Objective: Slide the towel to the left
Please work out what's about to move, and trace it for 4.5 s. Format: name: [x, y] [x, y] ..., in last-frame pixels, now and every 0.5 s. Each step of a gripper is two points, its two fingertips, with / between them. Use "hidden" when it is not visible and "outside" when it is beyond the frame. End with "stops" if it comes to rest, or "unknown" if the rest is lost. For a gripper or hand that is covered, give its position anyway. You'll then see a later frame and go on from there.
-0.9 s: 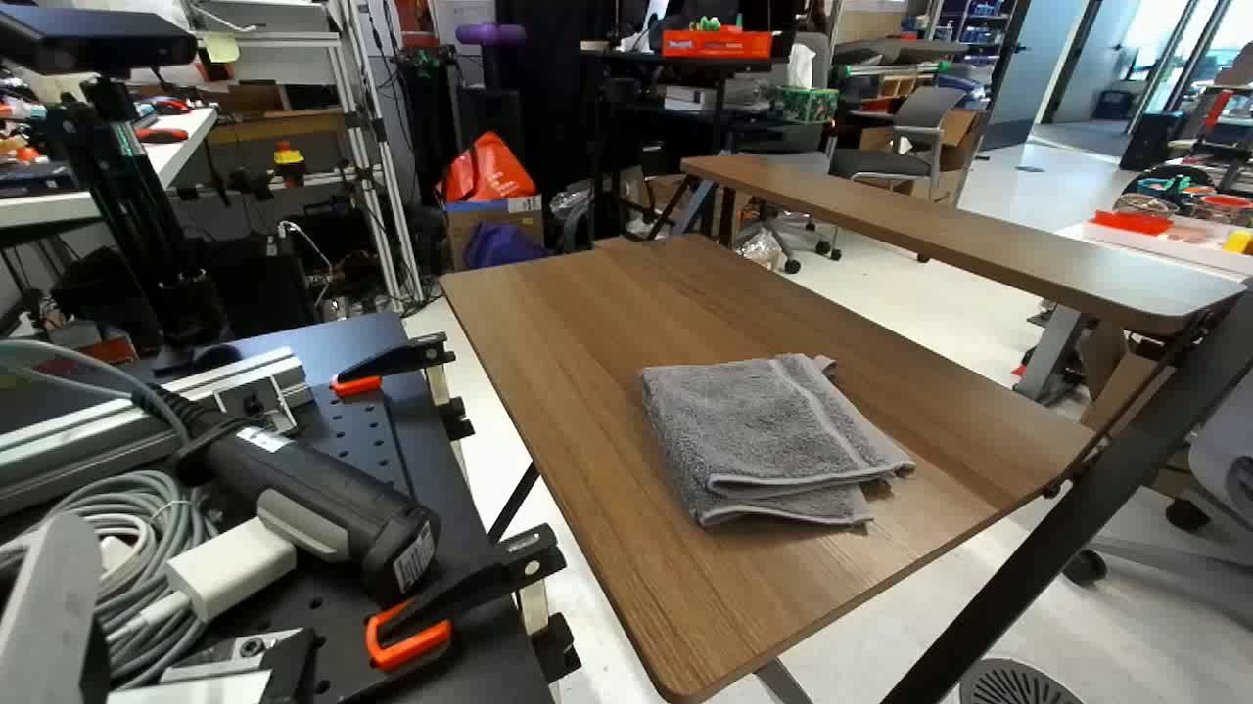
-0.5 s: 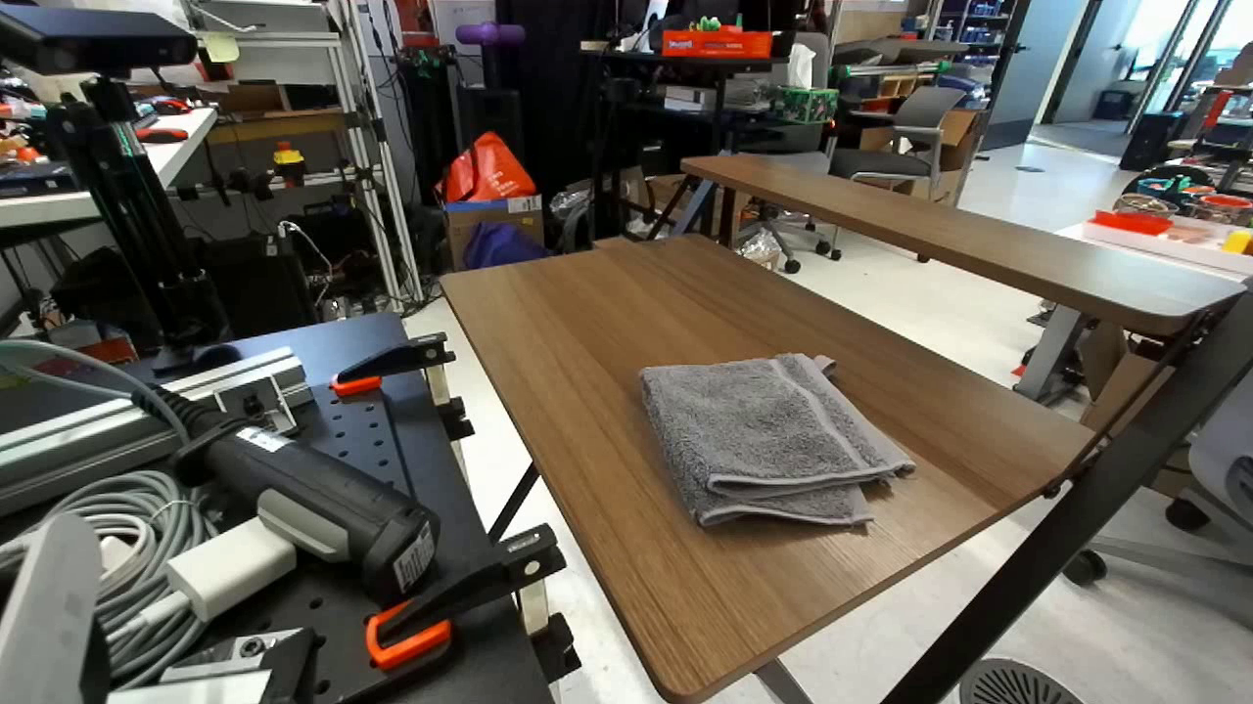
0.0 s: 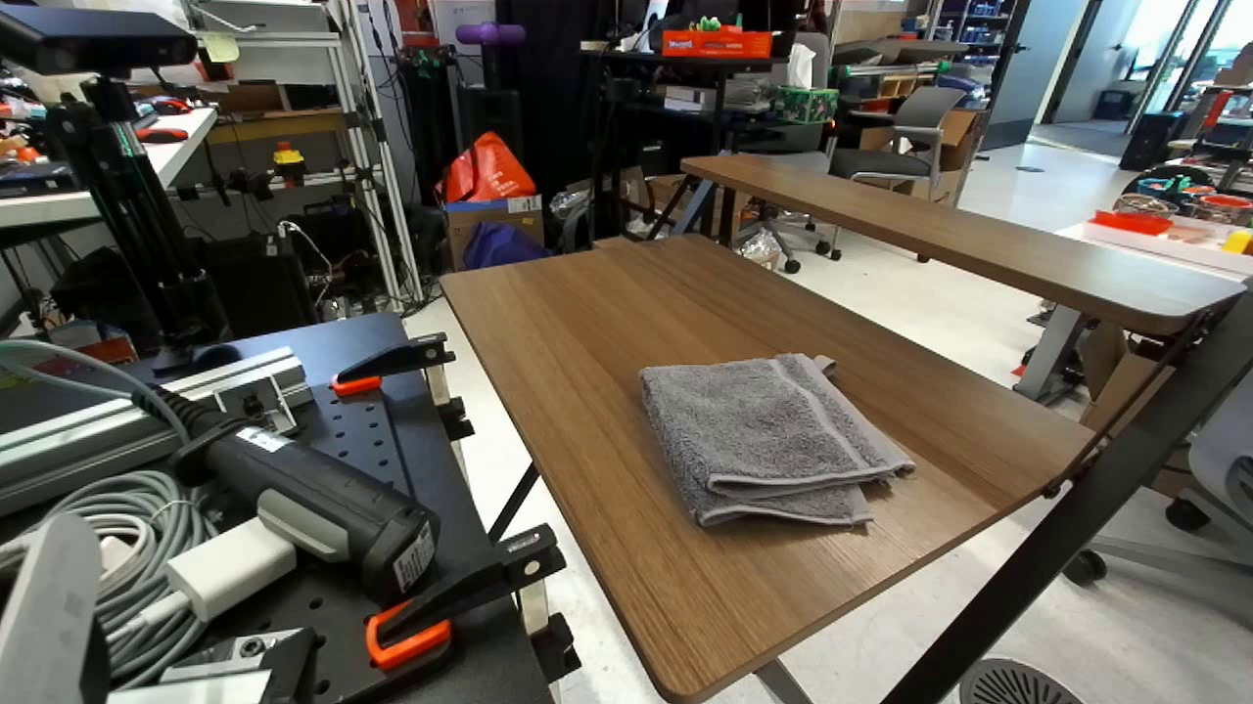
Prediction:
folded gray towel: [765, 434] [765, 434] [765, 434] [765, 434] [765, 434] [765, 434] [764, 431] [750, 399] [719, 356] [687, 327]
gripper: outside outside outside [822, 260]/[726, 220] [797, 374]/[722, 318] [793, 431]/[729, 369] [769, 462]/[717, 400] [761, 425]/[707, 380] [735, 374]/[677, 347] [707, 338]/[648, 323]

